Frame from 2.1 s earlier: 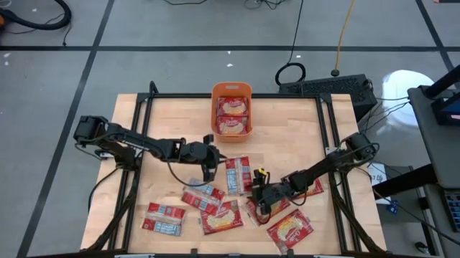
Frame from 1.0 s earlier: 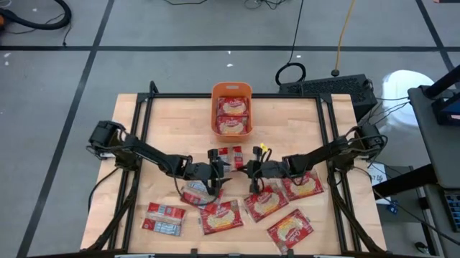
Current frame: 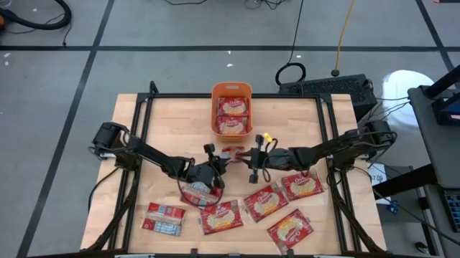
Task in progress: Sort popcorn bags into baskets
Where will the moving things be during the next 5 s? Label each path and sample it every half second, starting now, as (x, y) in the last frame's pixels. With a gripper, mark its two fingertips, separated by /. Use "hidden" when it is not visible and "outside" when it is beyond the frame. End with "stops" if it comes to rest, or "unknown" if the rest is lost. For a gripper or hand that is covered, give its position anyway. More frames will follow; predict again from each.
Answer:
red popcorn bag: (231, 155) (234, 151) (241, 153) (242, 153) (244, 149) (244, 145) (243, 144) (239, 148) (239, 145) (240, 140) (238, 140)
robot's left gripper: (231, 158)/(231, 160) (230, 151)/(230, 152) (235, 154)/(235, 155) (236, 154)/(236, 154) (231, 143)/(233, 153) (230, 142)/(233, 156) (236, 147)/(238, 159) (240, 150)/(241, 157) (240, 150)/(240, 151) (240, 144)/(241, 146) (241, 144)/(241, 146)
robot's right gripper: (235, 156)/(236, 154) (249, 162)/(250, 153) (251, 158)/(253, 147) (249, 155)/(249, 151) (252, 152)/(252, 150) (259, 143)/(259, 142) (255, 147)/(255, 145) (249, 152)/(249, 151) (251, 148)/(251, 142) (253, 139)/(254, 132) (249, 141)/(249, 137)

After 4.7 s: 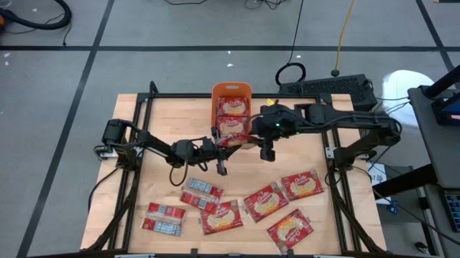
red popcorn bag: (239, 141) (237, 140) (236, 129) (236, 119) (236, 112) (236, 116) (238, 120) stops
robot's left gripper: (241, 145)/(241, 146) (241, 144)/(242, 146) (228, 140)/(231, 152) (212, 136)/(216, 145) (212, 146)/(215, 153) stops
robot's right gripper: (249, 143)/(249, 136) (249, 139)/(249, 138) (250, 129)/(250, 128) (244, 107)/(245, 107) (242, 113)/(242, 112) (242, 117)/(242, 116) (241, 122)/(241, 120) (239, 121)/(239, 119) (240, 124)/(240, 122) (236, 123)/(236, 118) (234, 116)/(235, 108)

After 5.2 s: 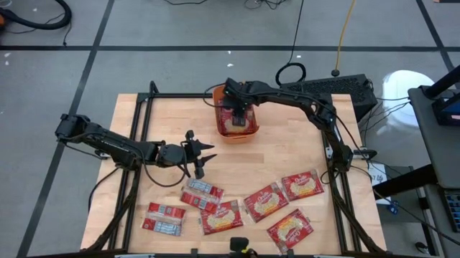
robot's left gripper: (215, 147)/(217, 155) (215, 145)/(217, 153) (215, 145)/(218, 153) (215, 146)/(218, 154) (215, 146)/(217, 154) (216, 146)/(218, 153) (216, 146)/(218, 154) (216, 142)/(219, 149) (220, 135)/(223, 142) (218, 135)/(222, 141) (222, 153)/(224, 161)
robot's right gripper: (234, 113)/(235, 108) (235, 123)/(235, 123) (229, 120)/(229, 120) (229, 125)/(229, 125) (230, 127)/(230, 127) (237, 144)/(237, 144) (234, 136)/(234, 136) (231, 147)/(231, 147) (238, 167)/(238, 167) (246, 175)/(246, 175) (255, 142)/(255, 142)

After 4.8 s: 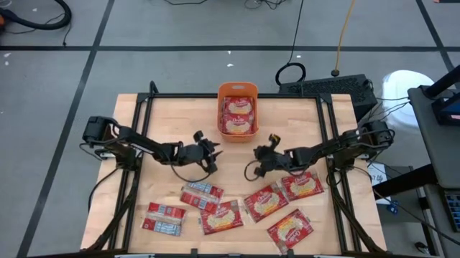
red popcorn bag: (201, 196) (201, 196) (201, 196) (201, 196) (201, 196) (201, 196) (201, 196) (201, 196) (202, 192) (204, 185) (204, 180)
robot's left gripper: (220, 145)/(223, 152) (222, 155)/(224, 162) (222, 155)/(224, 162) (223, 166)/(224, 174) (219, 192)/(219, 201) (192, 206)/(192, 214) (186, 202)/(187, 210) (193, 198)/(193, 206) (196, 193)/(197, 206) (200, 189)/(200, 193) (203, 185)/(203, 185)
robot's right gripper: (253, 150)/(253, 150) (253, 136)/(253, 136) (251, 138)/(251, 138) (251, 160)/(251, 160) (245, 185)/(245, 185) (247, 198)/(247, 198) stops

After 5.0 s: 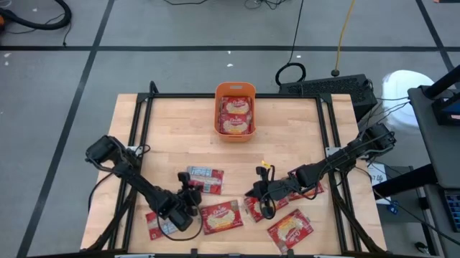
red popcorn bag: (204, 180) (203, 180) (203, 180) (204, 178) (204, 177) (204, 175) (205, 174) (208, 176) (207, 175) (209, 173) (214, 159)
robot's left gripper: (203, 185)/(203, 185) (200, 188)/(200, 192) (197, 179)/(199, 190) (197, 181)/(198, 187) (198, 182)/(199, 186) (200, 183)/(200, 187) (204, 191)/(204, 195) (204, 188)/(205, 195) (202, 168)/(205, 180) (204, 170)/(204, 171) (203, 157)/(204, 158)
robot's right gripper: (246, 195)/(246, 195) (240, 193)/(240, 192) (233, 189)/(232, 182) (226, 187)/(225, 179) (226, 180)/(223, 174) (219, 181)/(219, 181) (216, 179)/(216, 179) (219, 181)/(219, 181) (219, 181)/(219, 181) (219, 176)/(219, 176) (242, 160)/(244, 152)

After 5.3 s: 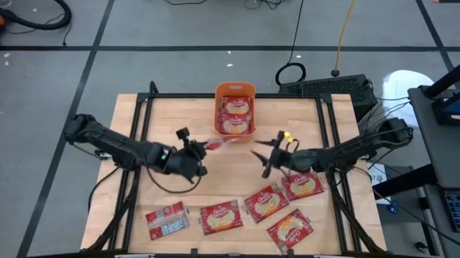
red popcorn bag: (219, 144) (232, 139) (233, 139) (232, 141) (232, 142) (234, 137) (239, 127) (245, 121) (247, 117) (244, 117) (241, 122)
robot's left gripper: (208, 142)/(209, 143) (225, 137)/(226, 139) (223, 141)/(223, 143) (223, 143)/(223, 145) (223, 143)/(223, 145) (222, 136)/(224, 145) (213, 124)/(217, 135) (216, 136)/(220, 144) (219, 115)/(225, 127) (218, 111)/(223, 123) (219, 107)/(224, 122)
robot's right gripper: (250, 149)/(254, 141) (251, 143)/(255, 134) (248, 139)/(251, 129) (235, 144)/(236, 132) (232, 143)/(232, 138) (237, 140)/(237, 139) (250, 127)/(250, 127) (257, 125)/(257, 124) (258, 118)/(259, 118) (253, 122)/(253, 122) (250, 126)/(250, 126)

